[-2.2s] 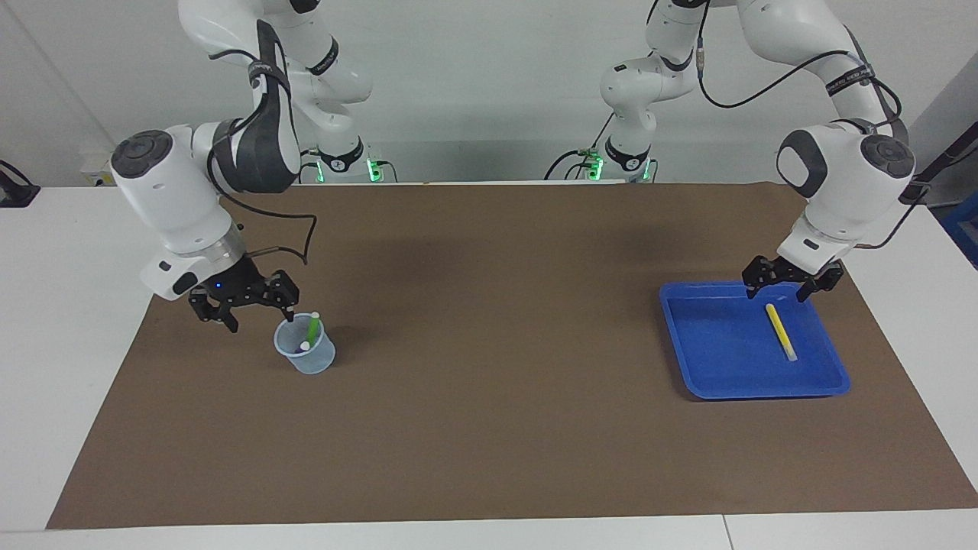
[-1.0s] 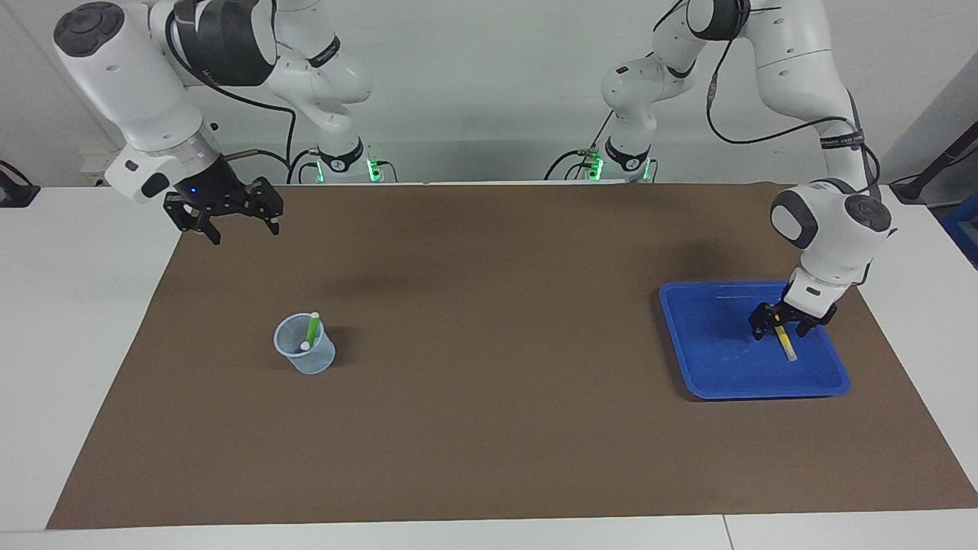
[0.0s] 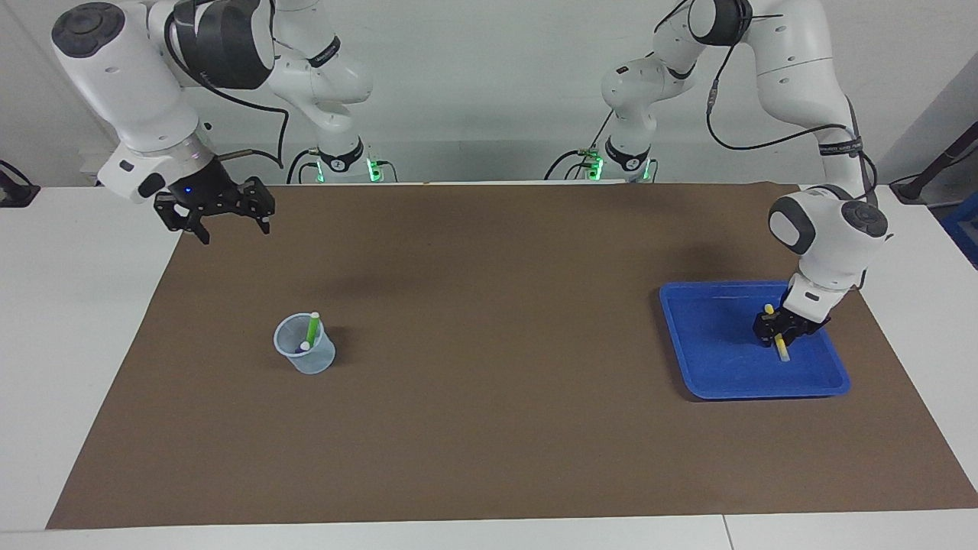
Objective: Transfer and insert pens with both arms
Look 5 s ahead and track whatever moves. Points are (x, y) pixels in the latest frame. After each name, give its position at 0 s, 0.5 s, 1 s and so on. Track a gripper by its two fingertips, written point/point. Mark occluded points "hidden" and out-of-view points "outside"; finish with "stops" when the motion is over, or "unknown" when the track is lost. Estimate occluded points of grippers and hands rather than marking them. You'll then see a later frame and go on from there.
yellow pen: (778, 333) (775, 333) (778, 333) (748, 343) (682, 344) (609, 323) (547, 305) (497, 290) (456, 274) (406, 255) (402, 257)
robot's left gripper: (767, 346)/(786, 345) (774, 346)/(782, 345) (777, 345)/(784, 344) (759, 358)/(764, 355) (691, 363)/(692, 357) (615, 342)/(615, 334) (563, 315)/(562, 308) (502, 299)/(500, 291) (467, 285)/(465, 277) (416, 266)/(414, 260) (414, 270)/(411, 264)
robot's right gripper: (208, 238)/(264, 229) (196, 234)/(252, 227) (189, 234)/(245, 227) (195, 236)/(253, 228) (198, 236)/(254, 227) (203, 236)/(260, 227) (241, 244)/(291, 231) (293, 248)/(334, 230) (357, 256)/(397, 237) (365, 266)/(404, 248) (372, 263)/(403, 248)

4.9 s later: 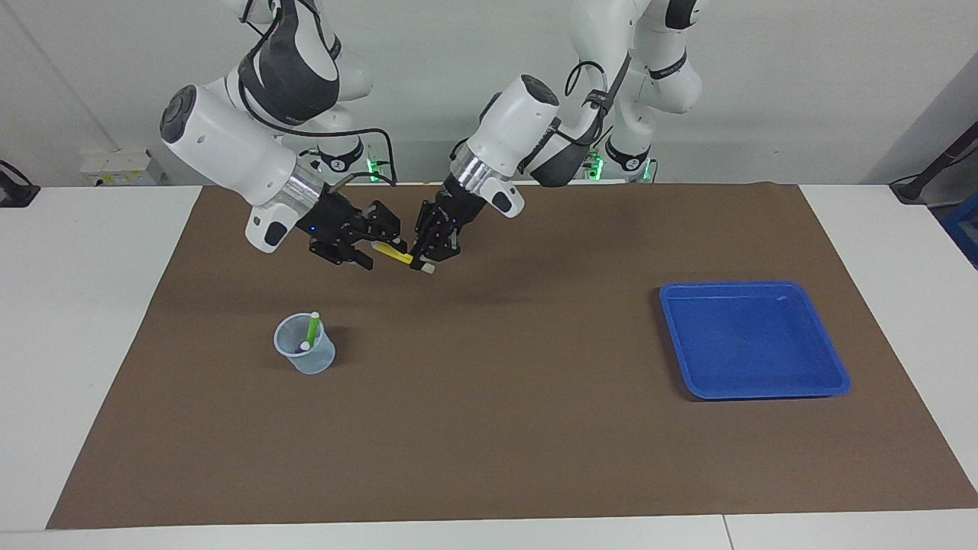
yellow pen: (402, 257) (405, 261) (405, 261) (403, 261) (403, 261) (399, 264) (376, 272) (326, 286) (274, 313) (284, 336) (287, 341)
robot's left gripper: (413, 269)/(410, 262) (416, 274)/(413, 268) (416, 274)/(413, 268) (414, 273)/(411, 266) (414, 274)/(411, 268) (414, 274)/(411, 268) (433, 284)/(416, 256) (523, 318)/(494, 284) (623, 332)/(588, 297) (681, 308)/(661, 272) (700, 279)/(711, 248)
robot's right gripper: (372, 264)/(403, 249) (372, 259)/(399, 246) (376, 258)/(397, 248) (377, 259)/(396, 249) (386, 255)/(395, 251) (387, 255)/(395, 251) (366, 261)/(375, 257) (309, 279)/(319, 276) (258, 304)/(268, 301) (268, 327)/(278, 325) (252, 333)/(287, 325)

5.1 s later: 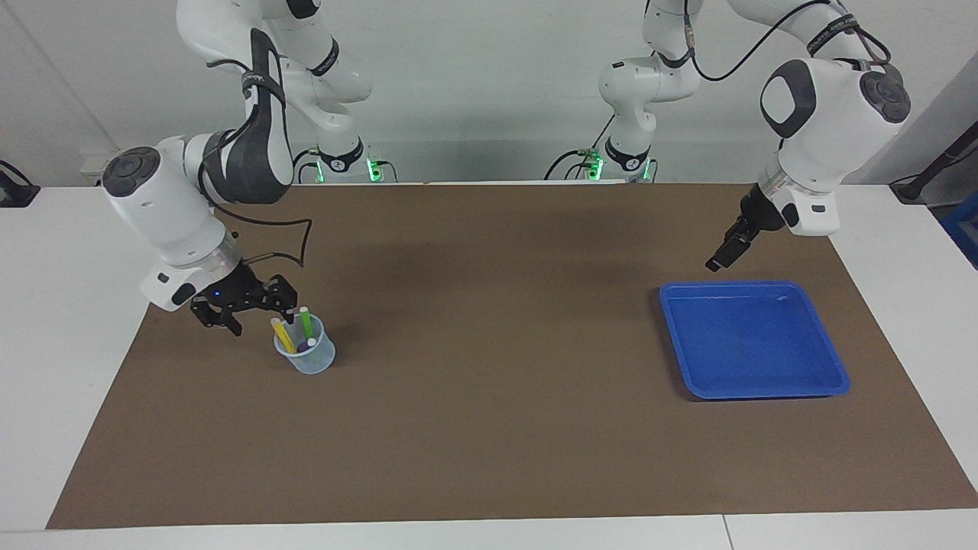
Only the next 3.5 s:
robot's left gripper: (711, 269)/(728, 240) (727, 255)/(757, 232) (717, 258)/(749, 237) (720, 239)/(766, 232) stops
robot's right gripper: (243, 331)/(289, 321) (195, 286)/(251, 275) (188, 231)/(246, 220) (207, 234)/(264, 222) stops

